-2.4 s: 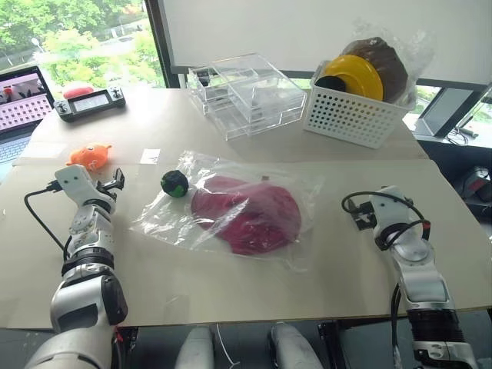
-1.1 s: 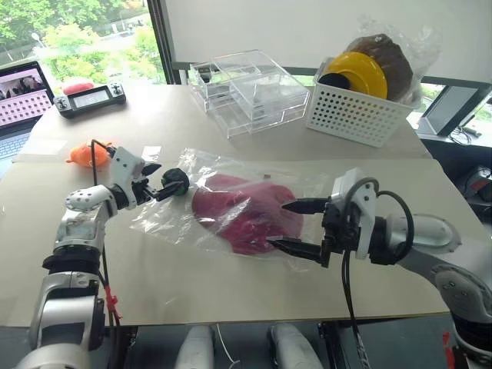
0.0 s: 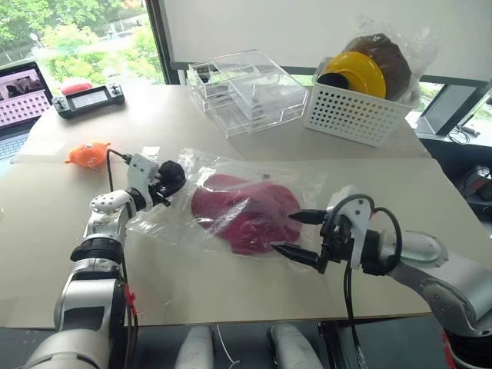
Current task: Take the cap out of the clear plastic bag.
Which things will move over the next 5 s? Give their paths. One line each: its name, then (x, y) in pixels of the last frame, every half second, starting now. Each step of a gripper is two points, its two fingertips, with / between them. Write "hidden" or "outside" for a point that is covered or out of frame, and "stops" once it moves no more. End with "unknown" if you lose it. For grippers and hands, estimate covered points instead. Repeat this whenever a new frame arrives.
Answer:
dark green ball: (171, 175) (88, 176) (71, 179) (70, 180) (71, 180) (68, 183) (63, 186) (60, 188) (58, 189) (67, 191) (70, 190)
red baseball cap: (248, 214) (252, 214) (253, 214) (250, 214) (248, 214) (246, 212) (242, 211) (239, 210) (235, 208) (238, 211) (240, 211)
clear plastic bag: (231, 209) (236, 208) (237, 209) (234, 209) (232, 209) (229, 207) (224, 206) (221, 204) (217, 203) (221, 206) (223, 207)
left gripper: (168, 166)/(184, 180) (80, 165)/(103, 175) (73, 168)/(102, 169) (109, 173)/(131, 182) (142, 181)/(158, 195) (148, 180)/(172, 198) (138, 194)/(168, 215) (131, 231)/(155, 259) (125, 268)/(142, 303) (135, 270)/(152, 306) (140, 267)/(157, 301)
right gripper: (288, 215)/(271, 244) (286, 218)/(269, 246) (281, 218)/(263, 245) (270, 216)/(253, 242) (262, 214)/(244, 241) (251, 212)/(234, 239) (238, 212)/(222, 240) (213, 212)/(195, 242) (188, 213)/(168, 244) (185, 224)/(172, 245) (185, 230)/(177, 243)

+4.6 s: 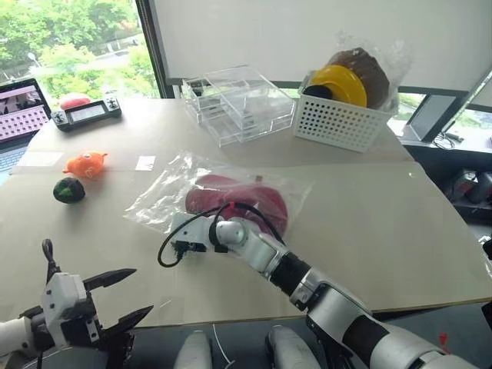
dark green ball: (69, 191) (71, 190) (65, 189) (65, 189) (65, 189) (61, 191) (60, 193) (61, 197) (58, 197) (70, 188) (67, 190)
red baseball cap: (238, 211) (240, 211) (242, 209) (243, 209) (247, 205) (243, 206) (241, 206) (239, 208) (238, 209) (287, 220) (296, 218)
clear plastic bag: (221, 207) (223, 207) (226, 205) (227, 205) (228, 205) (222, 205) (218, 204) (216, 206) (214, 209) (266, 236) (276, 236)
left gripper: (137, 270)/(154, 306) (141, 266)/(158, 300) (148, 268)/(165, 300) (150, 267)/(167, 298) (161, 254)/(178, 284) (165, 248)/(183, 278) (163, 249)/(182, 279) (158, 253)/(178, 282) (162, 253)/(181, 282) (165, 254)/(183, 284) (169, 251)/(187, 280)
right gripper: (184, 227)/(174, 246) (185, 231)/(178, 242) (218, 238)/(213, 245) (221, 238)/(216, 245) (235, 226)/(223, 254) (219, 222)/(201, 254) (199, 222)/(184, 247) (191, 229)/(184, 238) (191, 235)/(186, 241) (266, 273)/(269, 278) (281, 269)/(286, 274)

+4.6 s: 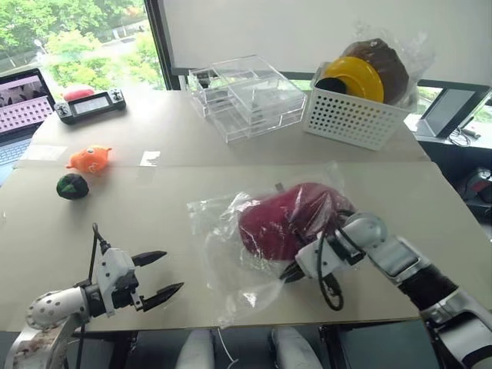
dark green ball: (72, 187) (66, 191) (64, 193) (74, 186) (71, 186) (74, 183) (71, 185) (71, 185) (65, 189) stops
red baseball cap: (297, 221) (295, 217) (297, 214) (305, 217) (296, 222) (295, 222) (295, 221) (294, 222) (281, 217) (269, 208) (258, 196)
clear plastic bag: (274, 239) (277, 235) (281, 231) (289, 230) (281, 228) (275, 225) (273, 223) (273, 222) (262, 215) (252, 210) (243, 203)
left gripper: (168, 252)/(184, 282) (170, 250)/(187, 280) (172, 249)/(189, 279) (173, 250)/(189, 279) (179, 244)/(194, 273) (180, 237)/(197, 266) (181, 239)/(199, 268) (180, 240)/(198, 268) stops
right gripper: (281, 277)/(284, 281) (281, 267)/(287, 272) (281, 258)/(289, 267) (277, 242)/(293, 270) (273, 216)/(283, 255) (288, 216)/(272, 240) (343, 223)/(330, 247) (340, 233)/(332, 257) (327, 231)/(321, 244) (310, 214)/(307, 219) (297, 185)/(297, 190)

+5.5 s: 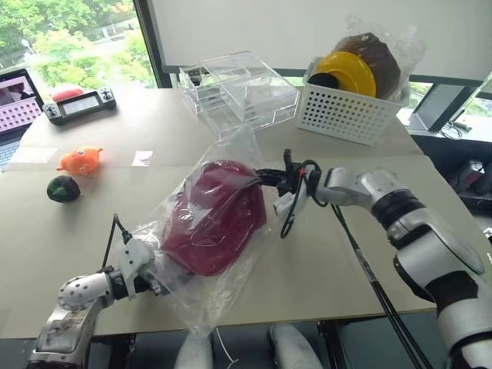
dark green ball: (63, 189) (61, 190) (59, 191) (59, 191) (63, 188) (67, 185) (70, 183) stops
red baseball cap: (215, 218) (209, 207) (208, 203) (212, 202) (216, 200) (219, 199) (221, 199) (229, 201) (242, 205) (250, 201) (256, 197)
clear plastic bag: (205, 234) (196, 222) (193, 218) (199, 212) (205, 208) (208, 207) (210, 206) (222, 211) (241, 219) (256, 210) (262, 208)
left gripper: (178, 242)/(194, 270) (180, 246)/(197, 274) (178, 245)/(194, 273) (162, 227)/(181, 256) (111, 222)/(137, 248) (104, 212)/(129, 237) (136, 188)/(152, 214) (169, 201)/(177, 218) (204, 232)/(208, 243) (247, 205)/(247, 211) (254, 200)/(254, 205)
right gripper: (254, 172)/(256, 179) (240, 169)/(241, 176) (247, 151)/(248, 184) (273, 141)/(257, 174) (274, 174)/(249, 199) (266, 202)/(244, 227) (265, 212)/(246, 244) (273, 204)/(253, 236) (286, 190)/(264, 221) (271, 210)/(260, 254) (251, 206)/(231, 235)

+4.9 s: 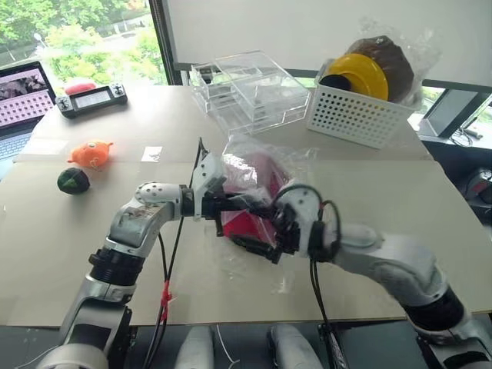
red baseball cap: (254, 198) (260, 195) (264, 190) (267, 187) (268, 183) (268, 178) (281, 164) (317, 129) (354, 95) (360, 97) (300, 185)
clear plastic bag: (260, 209) (269, 204) (271, 192) (271, 184) (270, 183) (269, 181) (268, 185) (266, 192) (264, 199) (259, 208) (250, 214)
left gripper: (253, 200)/(253, 204) (258, 202)/(258, 206) (268, 191)/(268, 196) (273, 187)/(273, 191) (274, 186)/(274, 191) (275, 186)/(275, 191) (271, 192)/(271, 196) (263, 203)/(264, 208) (255, 215)/(256, 220) (241, 227)/(241, 231) (229, 231)/(229, 236)
right gripper: (249, 209)/(229, 237) (258, 192)/(238, 228) (275, 217)/(260, 245) (283, 227)/(272, 249) (284, 216)/(275, 233) (285, 204)/(278, 216) (318, 191)/(315, 196) (384, 163)/(382, 169) (450, 134)/(450, 142) outside (306, 215)/(303, 223)

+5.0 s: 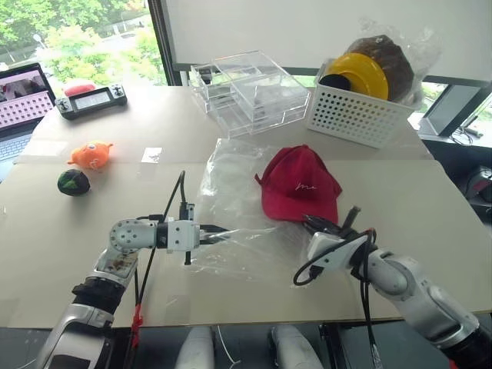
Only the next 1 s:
left gripper: (229, 231)/(229, 236) (224, 225)/(225, 262) (184, 178)/(194, 188)
right gripper: (306, 215)/(303, 223) (309, 218)/(293, 246) (367, 170)/(340, 178)

